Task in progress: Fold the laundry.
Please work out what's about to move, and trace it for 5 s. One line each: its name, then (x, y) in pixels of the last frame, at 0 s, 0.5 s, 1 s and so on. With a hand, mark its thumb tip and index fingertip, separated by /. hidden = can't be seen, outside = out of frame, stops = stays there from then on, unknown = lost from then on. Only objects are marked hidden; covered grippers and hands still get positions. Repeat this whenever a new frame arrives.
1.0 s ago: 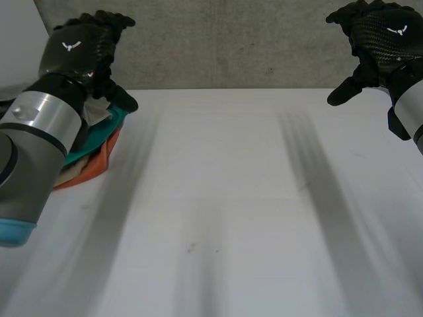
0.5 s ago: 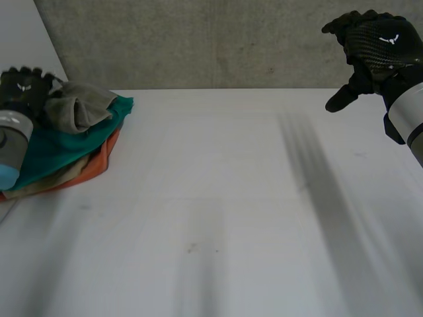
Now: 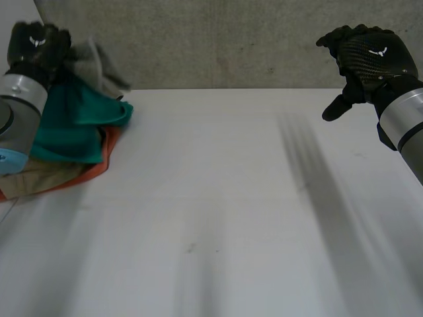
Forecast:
grey towel: (83, 71) (56, 83) (40, 99) (41, 83) (46, 58) (121, 96) (233, 186) (241, 203) stops
teal towel: (69, 122) (76, 122) (76, 134) (80, 141) (86, 146) (95, 160) (104, 177) (106, 175) (90, 147) (67, 114) (69, 125)
tan towel: (43, 162) (43, 162) (43, 162) (42, 155) (41, 147) (40, 142) stops
left robot hand: (63, 73)/(69, 48) (13, 56)/(13, 23) (32, 80)/(35, 39) outside outside outside (199, 122)/(215, 46) (146, 180)/(158, 131) (85, 150)/(90, 113) (66, 117)/(70, 72) (154, 190)/(173, 135)
right robot hand: (326, 117)/(319, 44) (327, 114)/(320, 38) (327, 114)/(319, 39) (327, 115)/(320, 41) (327, 117)/(320, 43) (329, 115)/(322, 42) (320, 138)/(305, 69) (294, 195)/(267, 137) (279, 221)/(253, 167) (279, 219)/(253, 164) (278, 218)/(252, 163)

